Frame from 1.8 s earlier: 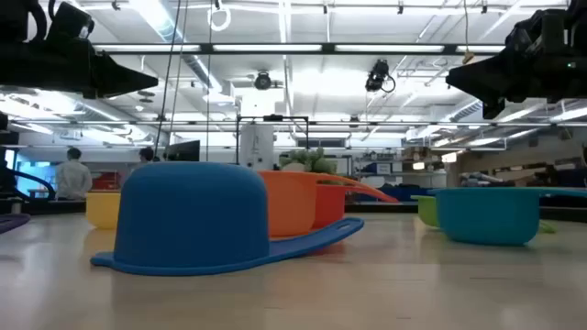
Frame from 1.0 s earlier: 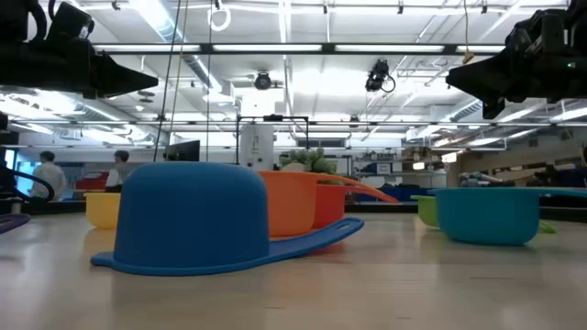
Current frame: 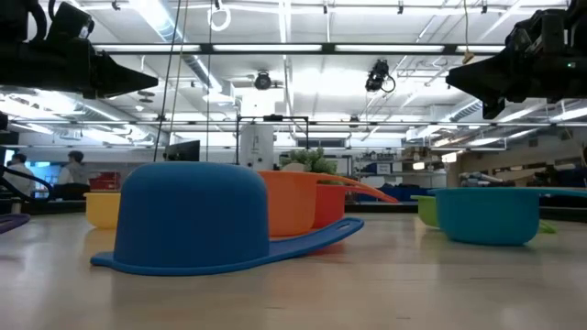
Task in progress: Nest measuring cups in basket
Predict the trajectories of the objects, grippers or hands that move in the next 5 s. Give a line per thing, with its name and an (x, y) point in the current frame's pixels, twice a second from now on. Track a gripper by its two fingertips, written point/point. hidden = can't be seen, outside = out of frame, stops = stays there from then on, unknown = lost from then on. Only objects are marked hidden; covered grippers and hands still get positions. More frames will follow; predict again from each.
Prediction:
robot's left gripper: (157, 81)/(157, 80) (157, 78)/(157, 78) (157, 68)/(157, 64) (149, 31)/(148, 27) (149, 26)/(142, 6) outside outside outside outside outside outside
robot's right gripper: (447, 77)/(445, 81) (447, 77)/(445, 81) (448, 57)/(447, 62) (457, 44)/(455, 52) (453, 20)/(450, 29) outside/(407, 9) outside outside outside (349, 12)/(354, 31) (298, 54)/(310, 73)

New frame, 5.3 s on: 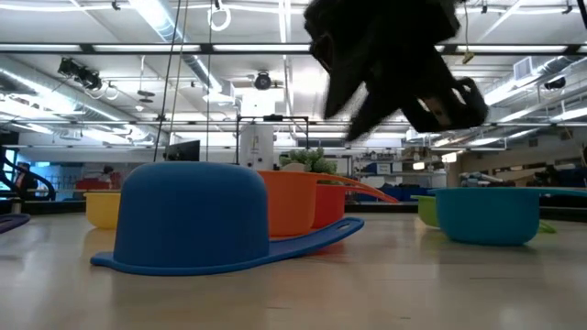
blue measuring cup: (205, 223) (205, 223) (195, 223) (169, 224) (169, 224) (169, 224) (169, 224) (167, 224) (167, 224) (162, 222) (136, 225)
teal measuring cup: (496, 214) (496, 214) (493, 214) (484, 214) (484, 214) (484, 214) (484, 214) (487, 213) (493, 213) (502, 213) (504, 213)
robot's right gripper: (334, 127)/(353, 145) (350, 175)/(389, 201) (333, 211)/(369, 236) (323, 206)/(353, 230) (297, 155)/(327, 179) (292, 123)/(324, 152) (316, 180)/(359, 214) (307, 201)/(342, 225) (302, 210)/(335, 230) (314, 239)/(332, 250) (314, 237)/(316, 239)

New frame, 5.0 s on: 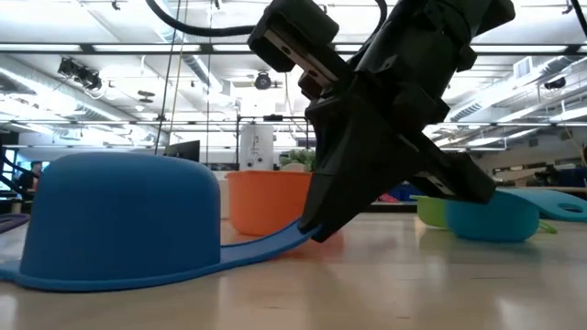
blue measuring cup: (136, 225) (136, 205) (150, 137) (190, 44) (248, 4) (307, 20) hidden hidden hidden hidden hidden
robot's left gripper: outside outside outside outside outside (244, 3)/outside outside outside outside outside outside
robot's right gripper: (314, 237)/(316, 239) (294, 183)/(295, 184) (276, 112)/(277, 112) (285, 32)/(285, 32) outside (366, 1)/(366, 1) outside outside outside outside outside

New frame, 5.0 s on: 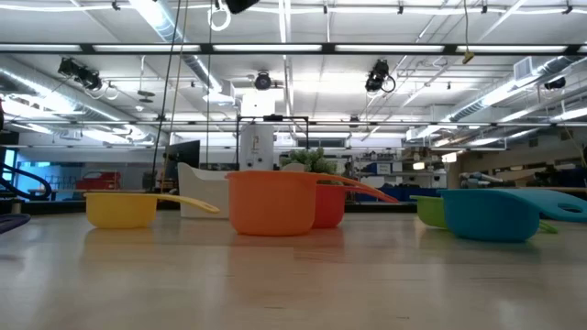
blue measuring cup: hidden (272, 51) (283, 119) (282, 131) (271, 162) (274, 195) stops
red measuring cup: (323, 204) (323, 204) (323, 204) (323, 204) (323, 204) (323, 204) (323, 204) (323, 204) (323, 204) (323, 204) (318, 184)
robot's left gripper: outside (271, 25)/(271, 24) (265, 125)/(264, 125) (240, 149)/(238, 150) (230, 156)/(225, 157) (235, 115)/(213, 111) (245, 78)/(236, 66) (199, 9)/(195, 1) outside outside outside
robot's right gripper: outside outside/(414, 12) (423, 11)/(426, 29) (421, 9)/(425, 28) (413, 2)/(417, 22) outside/(411, 19) (395, 22)/(398, 42) (366, 55)/(364, 74) (343, 130)/(337, 138) (333, 191)/(326, 188) (330, 206)/(328, 204)

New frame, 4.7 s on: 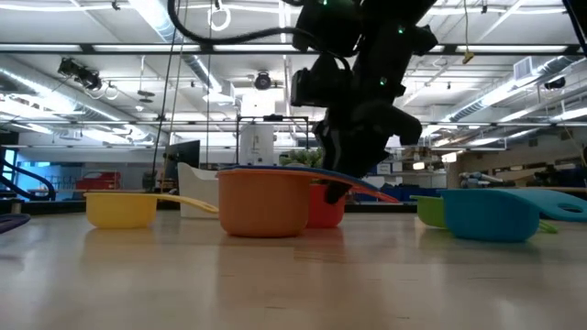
blue measuring cup: (274, 195) (274, 195) (274, 195) (274, 195) (280, 195) (291, 195) stops
orange measuring cup: (272, 202) (272, 202) (272, 202) (272, 202) (278, 202) (289, 202) stops
red measuring cup: (323, 204) (316, 172) (308, 140) (293, 137) (286, 151) (294, 168) (292, 187) stops
green measuring cup: (458, 213) (465, 213) (473, 213) stops
robot's left gripper: outside outside outside outside outside outside outside outside outside outside (178, 1)/outside
robot's right gripper: (329, 201)/(323, 198) (330, 205)/(330, 205) (300, 144)/(300, 144) (269, 102)/(269, 102) (267, 148)/(267, 148) (284, 158)/(283, 158) (287, 138)/(285, 141) (362, 132)/(359, 135) (387, 119)/(383, 122) (416, 66)/(412, 74) (446, 68)/(444, 81)

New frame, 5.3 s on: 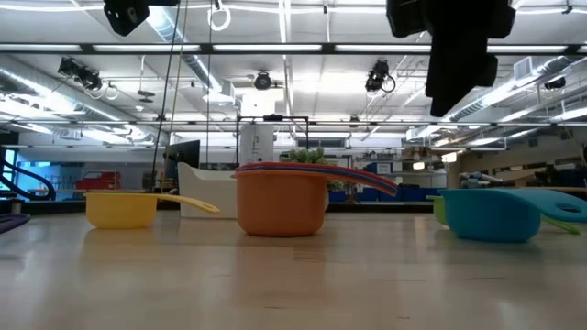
teal measuring cup: (504, 213) (504, 213) (504, 213) (505, 212) (506, 212) (510, 207) (522, 184) (454, 120) (364, 56) (318, 55) (291, 96)
robot's left gripper: (176, 1)/outside (152, 25)/(145, 0) (153, 46)/(146, 24) (138, 47)/(128, 21) (136, 47)/(125, 21) (136, 47)/(124, 21) (135, 48)/(124, 22) (134, 45)/(124, 18) (133, 18)/outside outside outside
robot's right gripper: (431, 99)/(436, 116) (450, 114)/(462, 132) (464, 157)/(479, 171) (446, 185)/(461, 188) (463, 214)/(477, 213) (490, 234)/(493, 233) (527, 202)/(525, 203) (466, 132)/(463, 133) (347, 66)/(346, 67) (278, 10)/(278, 12) (270, 100)/(270, 100)

